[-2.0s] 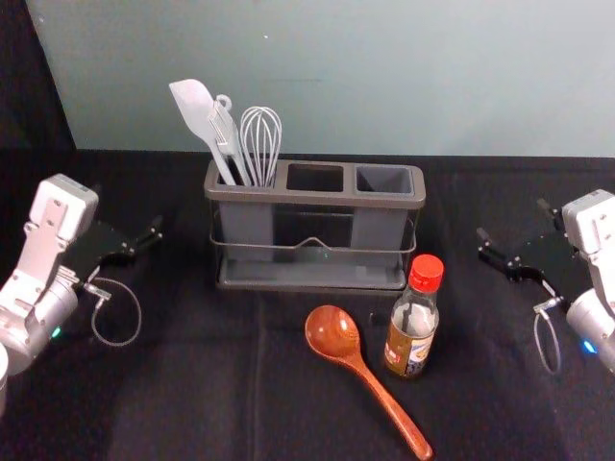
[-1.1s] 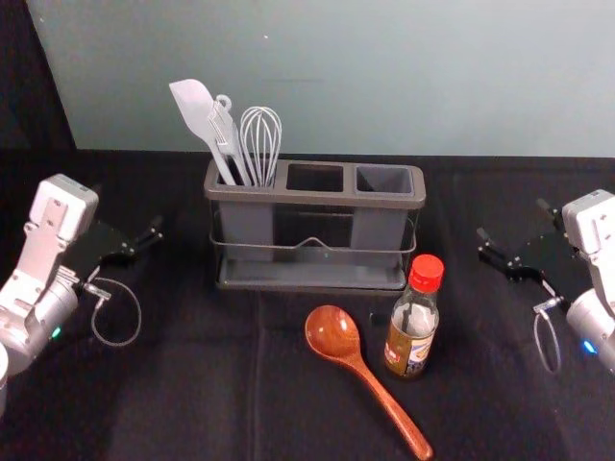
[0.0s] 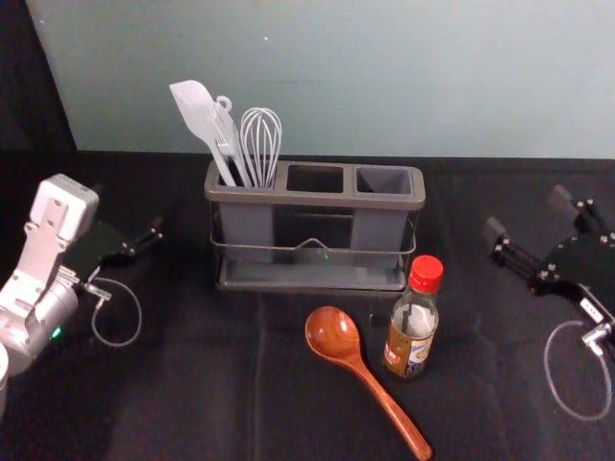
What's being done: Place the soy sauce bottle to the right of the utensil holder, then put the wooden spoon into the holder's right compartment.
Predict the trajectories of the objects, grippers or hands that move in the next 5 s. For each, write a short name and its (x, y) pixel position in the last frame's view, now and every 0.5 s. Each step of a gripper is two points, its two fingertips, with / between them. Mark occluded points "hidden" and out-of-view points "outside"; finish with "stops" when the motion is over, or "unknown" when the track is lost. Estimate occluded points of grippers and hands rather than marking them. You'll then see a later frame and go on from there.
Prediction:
soy sauce bottle with red cap: (413, 320) (413, 320) (413, 320) (413, 320) (413, 320) (423, 295) (452, 254) (486, 236) (474, 229) (460, 227) (453, 228)
robot's right gripper: (486, 227)/(549, 195) (425, 264)/(479, 225) (390, 284)/(440, 245) (382, 284)/(431, 245) (392, 277)/(421, 254) (410, 249)/(430, 233) (440, 208)/(461, 191) (481, 186)/(503, 174) (465, 180)/(486, 171) (452, 177)/(472, 169) (446, 173)/(466, 165)

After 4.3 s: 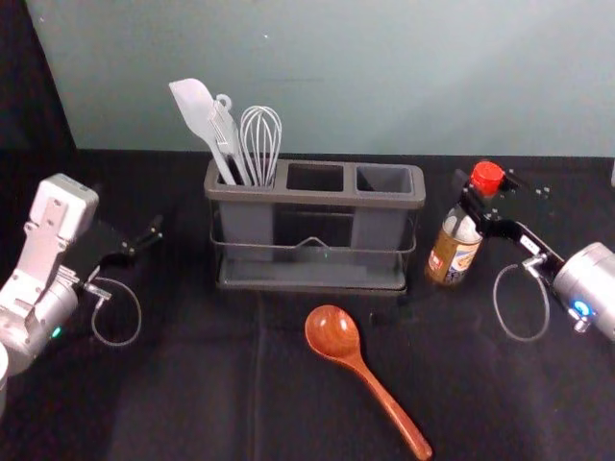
soy sauce bottle with red cap: (462, 227) (456, 227) (449, 228) (443, 229) stops
robot's right gripper: (457, 178)/(477, 170) (448, 173)/(468, 165) (443, 173)/(463, 165) (438, 167)/(478, 151) (442, 170)/(496, 145) (394, 231)/(444, 193) (333, 320)/(376, 275) (326, 334)/(369, 291) (327, 334)/(369, 290) (330, 355)/(374, 314) (330, 351)/(378, 312)

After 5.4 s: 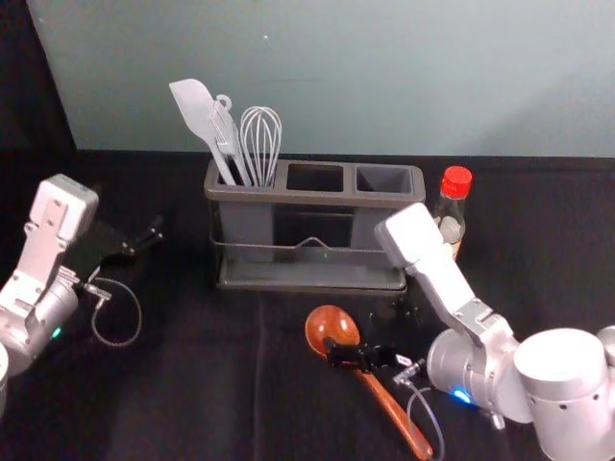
wooden spoon: (365, 376) (365, 376) (365, 376) (365, 376) (365, 375) (369, 373) (385, 363) (413, 341) (433, 321) (438, 313) (429, 269)
robot's right gripper: (328, 347)/(377, 310) (311, 345)/(358, 309) (304, 351)/(351, 315) (302, 352)/(348, 316) (302, 352)/(349, 316) (308, 348)/(347, 318) (322, 334)/(363, 301) (351, 316)/(394, 280) (377, 272)/(426, 233) (377, 272)/(427, 233) (386, 248)/(439, 210)

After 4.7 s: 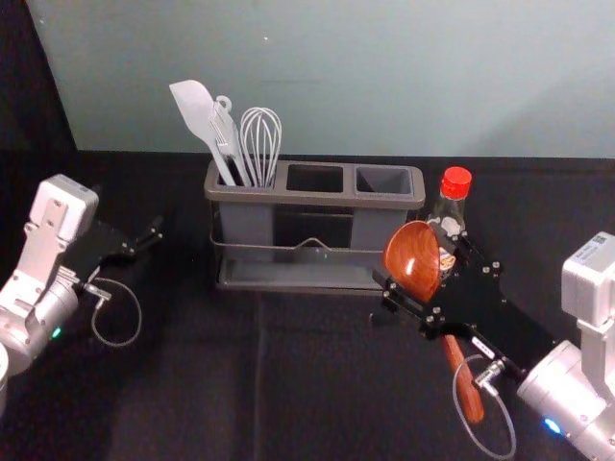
wooden spoon: (438, 313) (423, 240) (407, 166) (392, 93) (376, 80) (363, 81) (367, 110) (369, 134) (370, 152) (370, 169) (369, 186)
robot's right gripper: (377, 272)/(427, 233) (392, 203)/(448, 165) (374, 106)/(431, 65) (333, 56)/(387, 13) (318, 35)/outside (311, 46)/(363, 7) (316, 76)/(366, 40) (319, 98)/(369, 63) (323, 100)/(373, 66) (326, 102)/(386, 62) (327, 101)/(388, 61)

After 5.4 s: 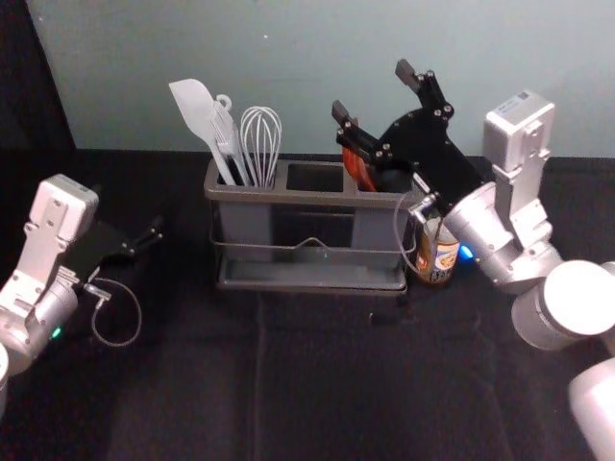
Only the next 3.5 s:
robot's right gripper: (336, 110)/(397, 70) (361, 149)/(421, 109) (384, 208)/(445, 165) (464, 218)/(531, 187) (503, 184)/(573, 163) (488, 165)/(552, 143) (476, 201)/(535, 180) (476, 199)/(536, 178)

